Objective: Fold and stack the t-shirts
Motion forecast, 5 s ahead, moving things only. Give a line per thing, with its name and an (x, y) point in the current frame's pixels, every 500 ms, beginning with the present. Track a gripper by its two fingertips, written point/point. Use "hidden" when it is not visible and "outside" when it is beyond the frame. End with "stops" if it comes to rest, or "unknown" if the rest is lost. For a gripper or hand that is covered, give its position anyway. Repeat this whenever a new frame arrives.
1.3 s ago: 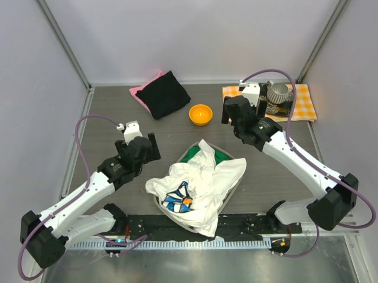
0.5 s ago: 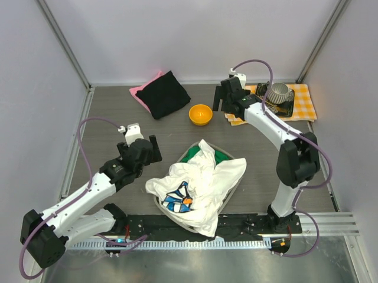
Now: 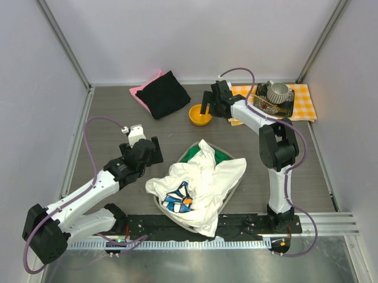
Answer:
orange bowl: (200, 114) (215, 104) (231, 94) (248, 86) (248, 93) (243, 99) (245, 102) (246, 101) hidden hidden hidden
robot's right gripper: (203, 113)/(220, 115) (206, 116)/(214, 118) (212, 110)/(214, 110) (258, 91)/(259, 92) (257, 98)/(258, 99) (251, 107)/(253, 108) (243, 96)/(257, 105) (253, 84)/(269, 94) (225, 108)/(244, 112) (228, 118)/(245, 121) (231, 115)/(248, 119)

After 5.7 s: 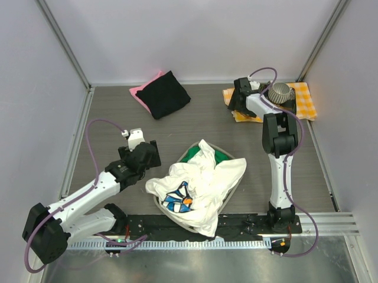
white t-shirt with daisy print: (197, 187) (197, 187) (197, 187) (197, 187) (197, 187) (197, 187) (197, 187) (198, 165) (257, 130) (269, 170) (269, 170)
robot's left gripper: (135, 160)/(156, 156) (136, 161)/(156, 156) (135, 161)/(156, 156) (141, 137)/(162, 132) (157, 151)/(177, 151) (150, 161)/(170, 158) (143, 160)/(163, 155) (141, 159)/(161, 154) (143, 159)/(163, 154) (150, 164)/(169, 160) (163, 172)/(178, 172)
robot's right gripper: (236, 110)/(252, 115) (239, 105)/(255, 111) (241, 105)/(257, 111) (224, 90)/(244, 94) (213, 150)/(234, 148) (191, 193)/(210, 185) (194, 187)/(195, 186) (211, 115)/(211, 115) (329, 92)/(330, 92) (264, 124)/(292, 131) (240, 141)/(264, 144)

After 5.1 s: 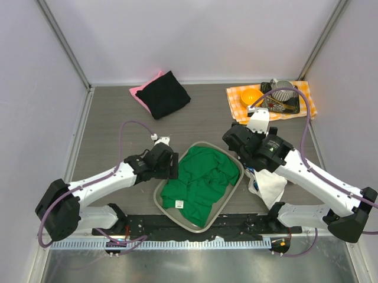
grey plastic bin: (198, 187) (201, 170) (163, 155) (120, 157) (93, 154) (95, 154) (95, 153) (95, 153) (100, 152) (114, 146) (128, 141)
green t-shirt: (199, 184) (201, 167) (161, 155) (119, 157) (93, 154) (95, 155) (95, 154) (95, 154) (99, 153) (113, 147) (127, 141)
robot's left gripper: (163, 173)/(178, 173) (174, 176)/(176, 176) (134, 171)/(135, 170) (113, 184)/(114, 183) (97, 184)/(98, 181) (92, 180)/(97, 160) (126, 160)/(142, 147) (134, 135)/(150, 126) (139, 143)/(141, 142) (148, 146)/(150, 146) (168, 158)/(169, 160)
robot's right gripper: (239, 141)/(263, 144) (238, 143)/(263, 146) (234, 145)/(258, 148) (228, 146)/(251, 148) (226, 150)/(249, 151) (223, 153)/(246, 153) (223, 153)/(245, 153) (223, 153)/(245, 153) (222, 155)/(244, 154) stops

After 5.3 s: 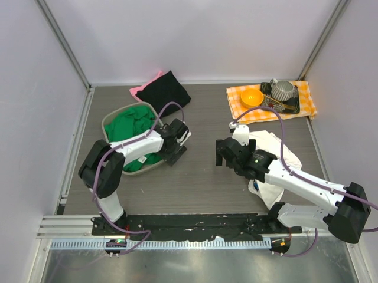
white t-shirt with daisy print: (269, 170) (269, 170) (269, 170) (269, 170) (269, 170) (269, 170) (269, 170) (269, 170) (264, 163) (236, 146) (221, 154)
grey plastic bin: (135, 139) (136, 137) (137, 136) (128, 142) (105, 155) (88, 160) (79, 163) stops
green t-shirt: (135, 139) (135, 137) (136, 135) (128, 141) (104, 154) (88, 159) (82, 163) stops
robot's left gripper: (158, 153)/(170, 163) (159, 134)/(180, 139) (186, 125)/(204, 128) (160, 120)/(177, 118) (136, 139)/(154, 135) (121, 156)/(140, 150) (116, 156)/(134, 146) (147, 156)/(166, 151) (147, 161)/(167, 157) (146, 161)/(165, 157) (144, 159)/(163, 156)
robot's right gripper: (221, 158)/(243, 157) (222, 157)/(243, 157) (223, 158)/(245, 157) (225, 161)/(247, 160) (220, 162)/(241, 161) (215, 161)/(236, 159) (219, 151)/(241, 149) (242, 148)/(262, 146) (257, 146)/(257, 146) (205, 107)/(205, 107) (243, 113)/(243, 113)

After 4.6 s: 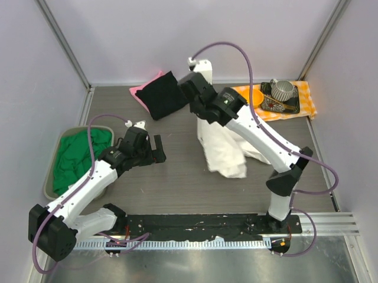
white t-shirt with daisy print: (227, 141) (220, 155) (216, 164) (214, 164) (213, 164) (211, 164) (211, 164) (188, 141) (173, 128) (175, 143) (178, 152)
robot's left gripper: (146, 160)/(165, 157) (144, 159)/(163, 156) (144, 160)/(164, 156) (146, 151)/(165, 146) (139, 147)/(154, 140) (134, 144)/(146, 135) (140, 140)/(140, 140) (143, 101)/(143, 101) (137, 46)/(137, 46) (213, 184)/(213, 184) (246, 201)/(266, 215)
robot's right gripper: (200, 101)/(200, 101) (245, 117)/(245, 117) (230, 132)/(256, 132) (215, 147)/(237, 144) (219, 150)/(241, 146) (220, 151)/(242, 148) (224, 154)/(245, 151) (225, 159)/(246, 156) (223, 159)/(245, 157) (237, 152)/(260, 152) (247, 152)/(272, 153)

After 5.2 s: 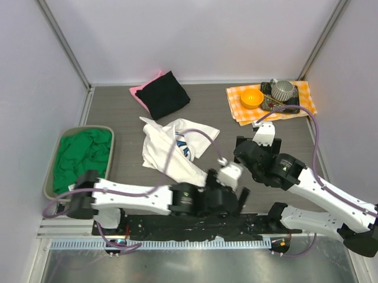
white t-shirt with daisy print: (179, 153) (181, 155) (182, 156) (182, 156) (182, 156) (182, 156) (182, 156) (171, 157) (169, 163) stops
robot's left gripper: (222, 187)/(243, 200) (141, 152)/(162, 146) (140, 141)/(156, 133) (135, 122)/(150, 112) (140, 121)/(148, 115) (142, 120)/(148, 115) (144, 118)/(144, 118) (103, 125)/(103, 125) (105, 163)/(105, 163) stops
robot's right gripper: (241, 152)/(265, 153) (219, 172)/(239, 170) (212, 162)/(232, 160) (217, 162)/(238, 160) (219, 166)/(240, 163) (220, 167)/(240, 164) (220, 168)/(240, 165) (223, 171)/(243, 168) (217, 175)/(236, 172) (214, 194)/(230, 190) (221, 199)/(234, 197)

